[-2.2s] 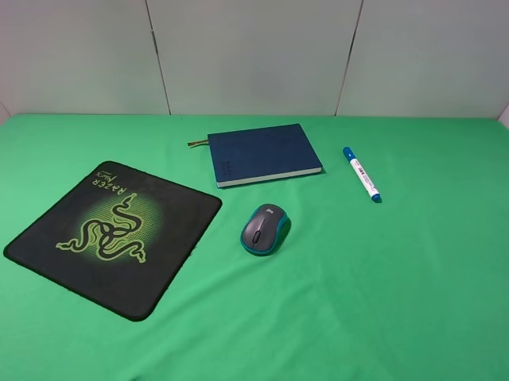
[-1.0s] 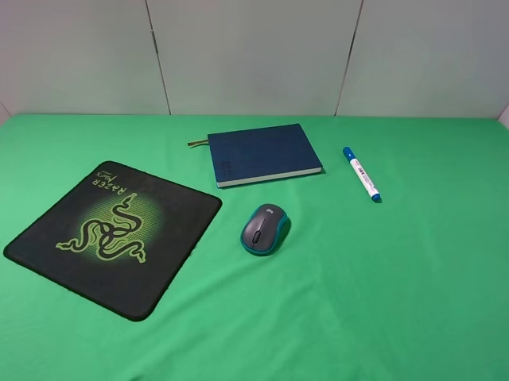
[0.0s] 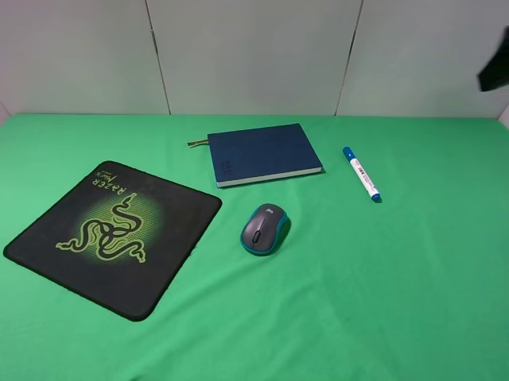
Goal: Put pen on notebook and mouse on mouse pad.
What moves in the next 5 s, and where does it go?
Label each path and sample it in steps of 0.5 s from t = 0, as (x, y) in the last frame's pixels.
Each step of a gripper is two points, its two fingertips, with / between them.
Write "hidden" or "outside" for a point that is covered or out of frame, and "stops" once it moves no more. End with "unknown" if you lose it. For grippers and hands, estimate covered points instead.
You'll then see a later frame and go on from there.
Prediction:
white marker pen with blue cap: (362, 174) (362, 174) (362, 174) (362, 174) (362, 174) (365, 175) (373, 175) (370, 157) (356, 119) (314, 117) (289, 132)
right gripper: (480, 87)/(507, 67) (420, 129)/(463, 111) (374, 157)/(422, 142) (354, 167)/(397, 155) (350, 179)/(389, 168) (356, 182)/(382, 173) (366, 179)/(376, 174) (364, 162)/(374, 157) (349, 124)/(360, 118) (306, 123)/(317, 117) (284, 138)/(294, 132)

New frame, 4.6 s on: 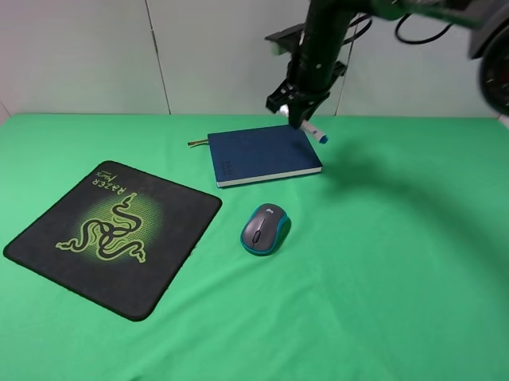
white marker pen with blue cap: (301, 122) (286, 134) (274, 144) (272, 147) (266, 152) stops
right gripper: (294, 128)/(305, 121) (282, 140)/(291, 134) (272, 150)/(281, 144) (267, 155)/(285, 142) (259, 162)/(291, 138) (259, 162)/(291, 138) (262, 135)/(299, 112) (278, 83)/(326, 62) (337, 88)/(397, 63) (431, 149)/(484, 122) outside

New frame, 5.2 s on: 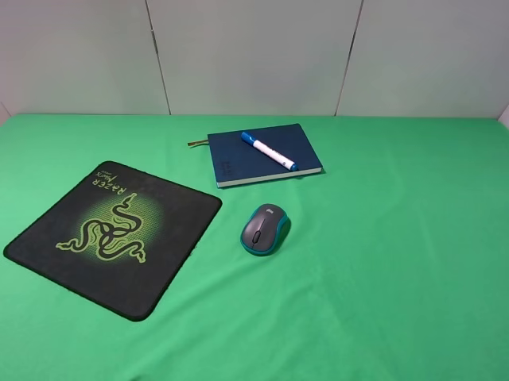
left gripper: outside outside outside outside outside outside outside outside (8, 86)/(83, 116) (88, 119)/(159, 153) (188, 180)/(257, 217)

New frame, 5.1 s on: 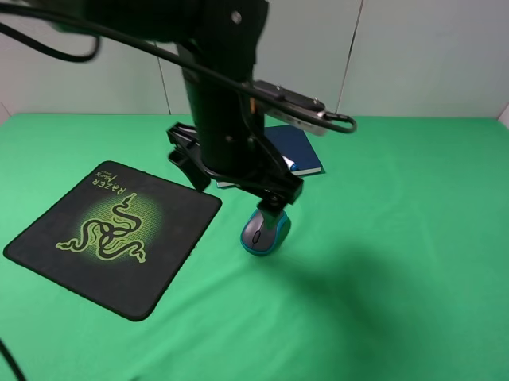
gray and teal computer mouse: (265, 229) (265, 229) (265, 229) (265, 229) (265, 229) (258, 228) (259, 221) (269, 193) (278, 169) (260, 171) (205, 162)
left gripper: (201, 190)/(270, 227) (221, 212)/(283, 245) (244, 211)/(304, 239) (235, 216)/(292, 241) (231, 221)/(286, 240) (241, 222)/(276, 236) (242, 217)/(278, 231) (252, 188)/(289, 203) (261, 164)/(300, 179) (243, 164)/(281, 183) (191, 154)/(227, 174)

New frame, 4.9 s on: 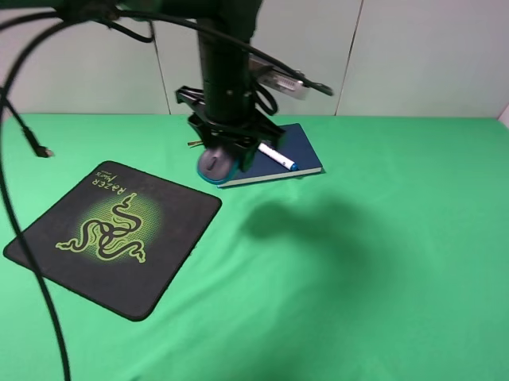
gray and teal computer mouse: (222, 158) (155, 178) (113, 209) (119, 203) (119, 213) (121, 216) stops
left gripper: (208, 151)/(243, 171) (142, 171)/(179, 189) (98, 203)/(135, 216) (104, 197)/(139, 208) (103, 208)/(140, 219) (99, 209)/(148, 220) (81, 197)/(143, 209) (44, 169)/(115, 183) (6, 141)/(87, 157) (0, 177)/(26, 196) outside

